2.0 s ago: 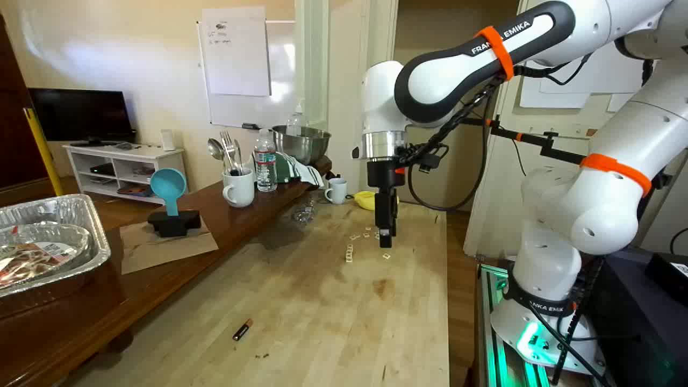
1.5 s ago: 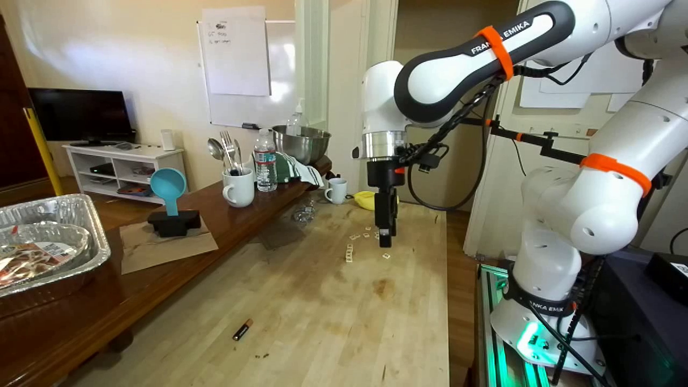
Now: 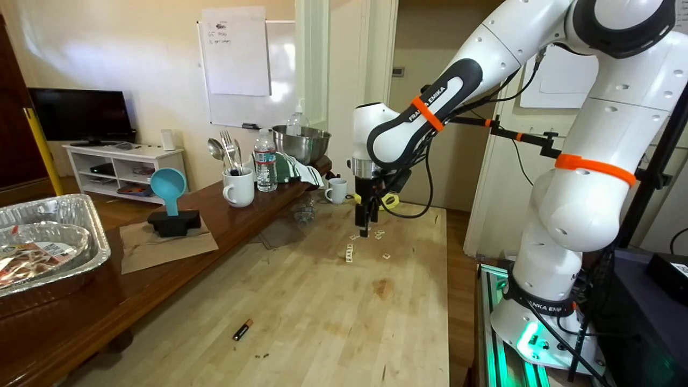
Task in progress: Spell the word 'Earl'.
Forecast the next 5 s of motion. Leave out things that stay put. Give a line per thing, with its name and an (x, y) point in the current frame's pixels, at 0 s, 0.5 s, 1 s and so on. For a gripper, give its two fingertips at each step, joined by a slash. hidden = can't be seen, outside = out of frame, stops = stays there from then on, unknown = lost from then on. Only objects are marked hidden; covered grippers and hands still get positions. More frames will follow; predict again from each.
gripper: (374, 222)/(365, 236) (373, 224)/(365, 238) (362, 229)/(358, 243) (361, 228)/(357, 242) (351, 225)/(349, 237) (352, 236)/(352, 239) (352, 240)/(352, 240) (350, 246)/(350, 246) stops

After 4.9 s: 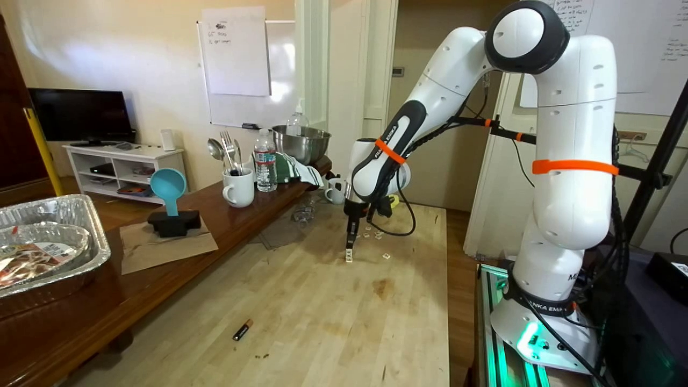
gripper: (349, 247)/(349, 247) (350, 242)/(350, 243) (352, 236)/(352, 236) (353, 232)/(353, 232) (350, 226)/(350, 226) (349, 226)/(349, 227) (349, 230)/(349, 230) (347, 230)/(347, 230) (341, 231)/(341, 231) (339, 234)/(339, 234) (341, 238)/(341, 238)

